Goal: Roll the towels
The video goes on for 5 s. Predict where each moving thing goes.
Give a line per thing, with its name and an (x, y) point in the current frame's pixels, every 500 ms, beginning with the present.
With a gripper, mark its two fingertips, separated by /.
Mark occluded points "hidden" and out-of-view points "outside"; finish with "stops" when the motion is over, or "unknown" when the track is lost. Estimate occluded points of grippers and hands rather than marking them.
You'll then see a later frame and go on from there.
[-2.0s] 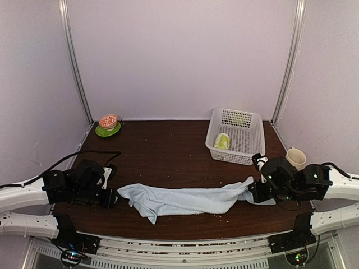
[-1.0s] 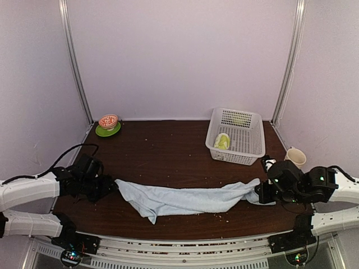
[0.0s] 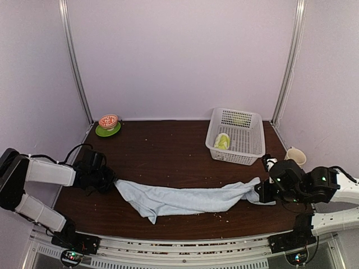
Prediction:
light blue towel: (188, 200) (171, 142) (170, 149) (174, 187) (174, 189) (177, 189) (177, 189) (177, 189) (179, 188) stops
left gripper: (117, 182)/(116, 179) (88, 111)/(87, 108) (88, 130)/(89, 127) (104, 191)/(105, 183) (105, 197)/(107, 182) (105, 194)/(107, 180) (104, 187)/(105, 177) (103, 185)/(103, 178) (106, 194)/(103, 185) (109, 201)/(103, 192) (110, 200)/(107, 197)
right gripper: (255, 190)/(254, 187) (248, 156)/(248, 153) (243, 166)/(244, 163) (242, 198)/(240, 193) (247, 206)/(241, 197) (258, 209)/(252, 201) (264, 215)/(261, 210) (260, 212)/(259, 210) (265, 193)/(265, 190) (269, 176)/(269, 174) (267, 178)/(267, 175)

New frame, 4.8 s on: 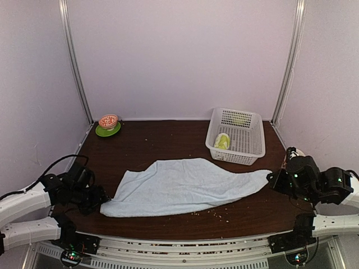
light blue towel: (181, 188) (182, 185) (189, 171) (182, 142) (177, 155) (174, 131) (179, 173) (179, 184) (179, 192) (179, 186) (179, 193)
left gripper: (111, 200)/(105, 196) (107, 192)/(106, 189) (93, 146)/(93, 144) (46, 99)/(45, 96) (66, 101)/(66, 98) (53, 103)/(52, 100) (45, 123)/(44, 121) (79, 137)/(78, 134) (104, 147)/(104, 144) (99, 146)/(98, 143) (100, 153)/(99, 151)
right gripper: (267, 178)/(268, 175) (268, 172)/(268, 169) (277, 140)/(277, 137) (308, 83)/(309, 80) (284, 87)/(285, 84) (289, 94)/(289, 90) (303, 115)/(304, 113) (275, 141)/(276, 138) (253, 158)/(254, 155) (254, 152)/(255, 149) (242, 170)/(242, 167)

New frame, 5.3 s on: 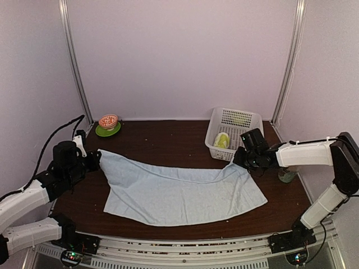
light blue towel: (178, 192) (178, 191) (178, 192) (180, 191) (185, 191) (185, 190) (185, 194) (185, 198) (186, 201) stops
left gripper: (101, 154)/(100, 152) (102, 155)/(101, 152) (101, 155)/(100, 153) (99, 155)/(98, 152) (103, 153)/(102, 151) (106, 147)/(105, 144) (103, 156)/(102, 154) (100, 170)/(99, 167) (101, 180)/(103, 172) (108, 184)/(112, 176) (122, 194)/(125, 187)
right gripper: (233, 162)/(234, 160) (223, 154)/(223, 151) (232, 157)/(233, 155) (251, 153)/(251, 150) (265, 152)/(266, 149) (268, 153)/(269, 150) (268, 164)/(269, 161) (269, 178)/(269, 175) (270, 193)/(263, 186) (258, 197)/(250, 188) (236, 207)/(230, 200)

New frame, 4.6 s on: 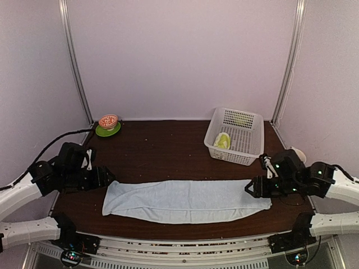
light blue towel: (186, 201) (186, 201) (184, 200) (164, 193) (164, 193) (164, 193) (164, 193) (164, 193) (165, 193) (170, 193) (171, 193)
left gripper: (111, 184)/(115, 177) (127, 197)/(129, 190) (116, 204)/(117, 197) (98, 193)/(101, 187) (126, 182)/(130, 176) (147, 184)/(150, 177) (151, 187)/(155, 180) (149, 191)/(152, 183) (147, 194)/(151, 186) stops
right gripper: (254, 197)/(245, 188) (230, 211)/(225, 204) (219, 217)/(215, 210) (200, 204)/(197, 197) (244, 194)/(240, 187) (248, 196)/(246, 189) (250, 197)/(247, 192) (245, 196)/(243, 191) (245, 198)/(244, 195) (252, 200)/(251, 197) (247, 192)/(245, 189)

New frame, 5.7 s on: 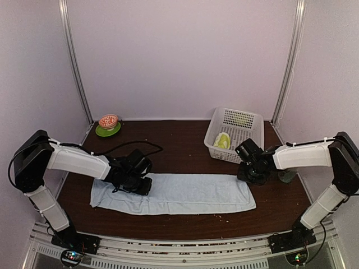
light blue towel: (172, 193) (173, 194) (173, 195) (173, 195) (173, 195) (175, 195) (177, 195) (179, 194) (179, 191) stops
left gripper: (146, 196)/(150, 188) (147, 196)/(151, 189) (147, 197)/(152, 190) (118, 193)/(122, 186) (101, 194)/(104, 189) (110, 195)/(113, 190) (118, 196)/(121, 191) (123, 198)/(126, 193) (119, 196)/(121, 191) (116, 189)/(118, 185) (106, 195)/(109, 191)
right gripper: (238, 179)/(237, 176) (244, 178)/(243, 174) (251, 176)/(249, 172) (249, 191)/(245, 185) (241, 206)/(237, 200) (234, 209)/(230, 203) (234, 200)/(230, 194) (232, 195)/(230, 189) (234, 192)/(233, 188) (238, 189)/(236, 185) (248, 184)/(244, 179)

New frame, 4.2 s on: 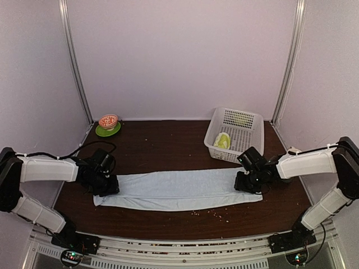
light blue towel: (178, 190) (181, 190) (181, 190) (181, 190) (181, 190) (181, 190) (181, 190) (183, 191) stops
left gripper: (117, 194)/(119, 189) (115, 187)/(118, 183) (101, 199)/(105, 195) (101, 198)/(103, 195) (100, 198)/(103, 194) (100, 197)/(103, 193) (99, 196)/(102, 191) (99, 192)/(101, 188) (103, 194)/(106, 191) (107, 197)/(110, 195) (105, 195)/(107, 191)
right gripper: (236, 190)/(234, 186) (239, 188)/(237, 185) (252, 182)/(248, 176) (244, 190)/(241, 183) (246, 193)/(244, 187) (254, 193)/(252, 189) (255, 191)/(254, 188) (259, 188)/(258, 186) (261, 189)/(260, 187) (262, 188)/(261, 186) (264, 186)/(263, 183)

